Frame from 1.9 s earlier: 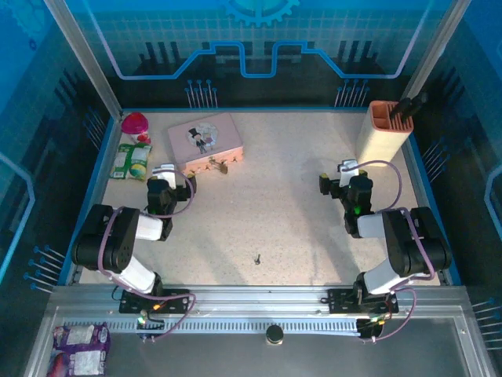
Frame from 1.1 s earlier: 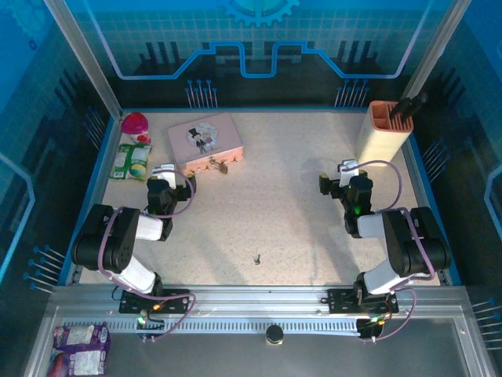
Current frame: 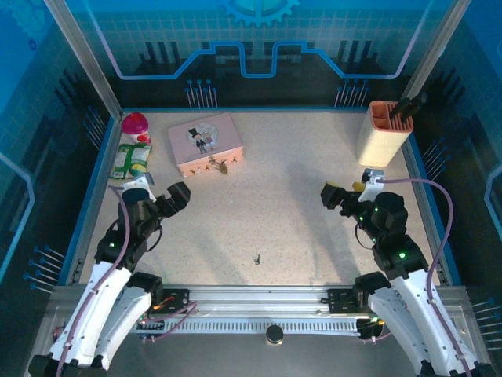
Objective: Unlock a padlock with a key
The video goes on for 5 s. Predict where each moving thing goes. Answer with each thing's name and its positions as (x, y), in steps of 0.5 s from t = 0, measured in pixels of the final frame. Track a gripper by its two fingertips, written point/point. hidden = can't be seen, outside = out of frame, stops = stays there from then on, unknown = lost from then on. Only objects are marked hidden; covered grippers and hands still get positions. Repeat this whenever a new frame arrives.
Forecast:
robot's left gripper: (156, 198)/(180, 186) (202, 219)/(226, 219) (194, 221)/(218, 226) stops
robot's right gripper: (330, 181)/(356, 185) (288, 223)/(311, 225) (259, 249)/(275, 250) (258, 256)/(266, 257) (259, 258)/(263, 259) (258, 259)/(264, 260) (259, 259)/(264, 260) (257, 255)/(263, 256) (254, 255)/(261, 256) (256, 256)/(263, 257) (258, 257)/(264, 258)

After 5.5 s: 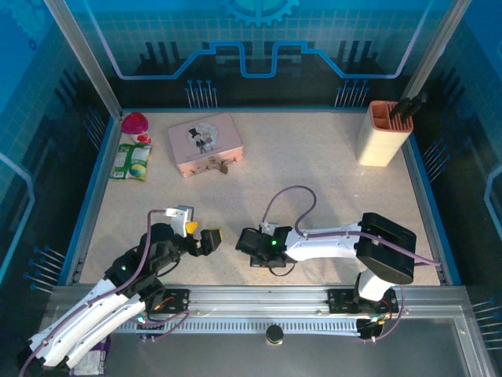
small metal key: hidden hidden (241, 223) (238, 221) (235, 220) (234, 218) (235, 214) (245, 214) (255, 213) (263, 213) (263, 213)
robot's left gripper: (195, 222)/(218, 227) (199, 222)/(221, 225) (221, 210)/(232, 207) (225, 212)/(232, 210) (226, 214)/(233, 212) (229, 213)/(229, 213) (231, 207)/(231, 207) (248, 198)/(248, 199) (257, 203)/(257, 203) (261, 204)/(261, 204) (261, 205)/(261, 205)
robot's right gripper: (265, 254)/(265, 254) (261, 242)/(262, 242) (250, 224)/(250, 224) (242, 219)/(242, 219) (239, 219)/(239, 219) (239, 219)/(240, 219) (242, 217)/(256, 207) (264, 207)/(274, 204) (267, 209)/(273, 206) (268, 212)/(273, 208) (267, 213)/(271, 210)

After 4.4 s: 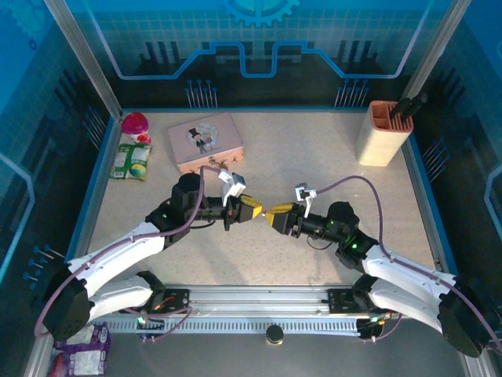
small metal key: (263, 213) (263, 213) (263, 214) (263, 214) (263, 214) (265, 213) (272, 210) (285, 207) (289, 211) (288, 214) (287, 216)
robot's left gripper: (261, 203)/(261, 204) (261, 205)/(261, 205) (262, 206)/(262, 206) (263, 206)/(263, 206) (263, 206)/(263, 206) (263, 206)/(263, 206) (245, 184)/(256, 195) (210, 183)/(225, 176) (214, 182)/(224, 173) (216, 172)/(222, 165) (221, 163)/(223, 161)
robot's right gripper: (268, 211)/(273, 207) (268, 213)/(272, 209) (265, 216)/(268, 213) (266, 216)/(268, 213) (267, 214)/(268, 212) (267, 214)/(267, 214) (278, 210)/(278, 210) (292, 211)/(292, 211) (296, 215)/(296, 215) stops

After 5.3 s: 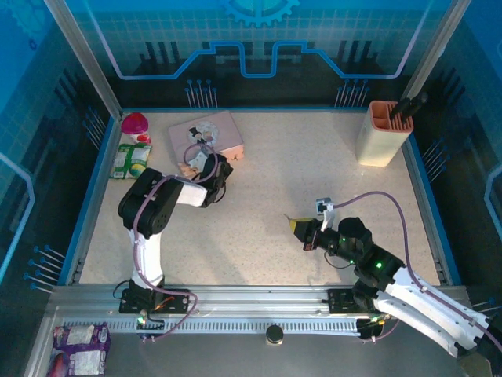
small metal key: (287, 217) (291, 222) (285, 224) (279, 226) (282, 224) (283, 225) (282, 225) (280, 225) (273, 228) (265, 225) (261, 224)
pink tin box: (206, 143) (212, 155) (222, 165) (233, 174) (235, 180) (235, 180) (235, 180) (235, 180) (236, 181) (236, 180) (235, 175)
robot's left gripper: (221, 164)/(222, 163) (228, 178)/(230, 177) (244, 196)/(246, 196) (247, 202)/(248, 202) (244, 211)/(249, 212) (238, 209)/(247, 209) (242, 212)/(250, 212) (245, 211)/(247, 211) (246, 212)/(247, 212) (248, 210)/(249, 210) (251, 205)/(252, 204)
robot's right gripper: (294, 220)/(294, 220) (295, 221)/(295, 221) (291, 224)/(292, 224) (285, 229)/(286, 229) (288, 227)/(288, 227) (289, 228)/(290, 228) (288, 227)/(289, 228) (285, 227)/(285, 227) (279, 231)/(280, 231) (270, 227)/(270, 228) (266, 226)/(266, 227)

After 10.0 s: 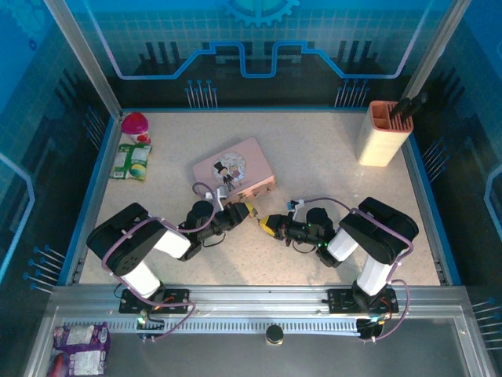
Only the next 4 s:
pink tin box: (235, 174) (235, 174) (235, 174) (235, 174) (235, 174) (235, 175) (235, 176) (237, 180) (241, 185)

